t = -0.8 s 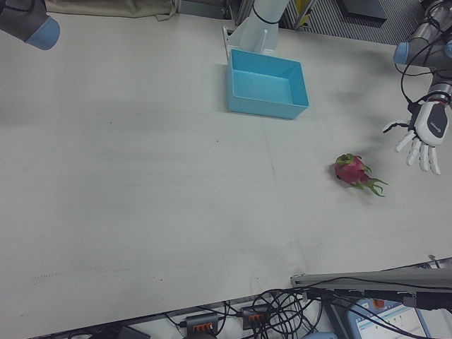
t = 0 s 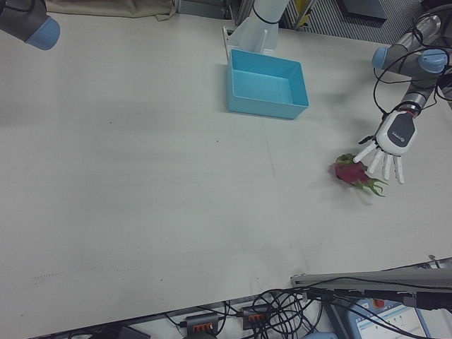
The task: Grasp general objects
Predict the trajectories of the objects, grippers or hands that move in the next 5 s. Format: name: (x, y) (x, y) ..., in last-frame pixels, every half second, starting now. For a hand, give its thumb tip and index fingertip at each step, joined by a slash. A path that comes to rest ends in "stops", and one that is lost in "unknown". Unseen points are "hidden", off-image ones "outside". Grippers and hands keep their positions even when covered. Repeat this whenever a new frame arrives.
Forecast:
white five-fingered robot hand: (359, 143)/(355, 161) (352, 144)/(343, 161) (345, 145)/(336, 163) (338, 147)/(331, 167) (334, 149)/(330, 171) (338, 151)/(333, 176) (339, 154)/(336, 180) (336, 155)/(336, 184) (334, 157)/(337, 185) (333, 158)/(337, 184) (332, 158)/(339, 181)

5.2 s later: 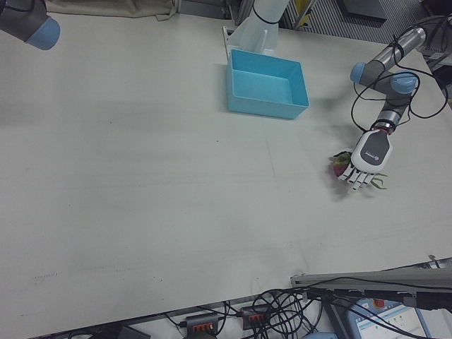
pink dragon fruit: (352, 169) (352, 168) (350, 164) (350, 154) (351, 136) (336, 110) (324, 94) (312, 82) (301, 69) (288, 68) (276, 73)
white five-fingered robot hand: (331, 157)/(340, 179) (331, 152)/(340, 178) (331, 150)/(338, 175) (332, 143)/(340, 167) (335, 123)/(343, 149) (327, 95)/(323, 122) (319, 77)/(309, 105) (310, 65)/(297, 92) (301, 52)/(285, 78) (304, 48)/(279, 79) (313, 48)/(278, 88)

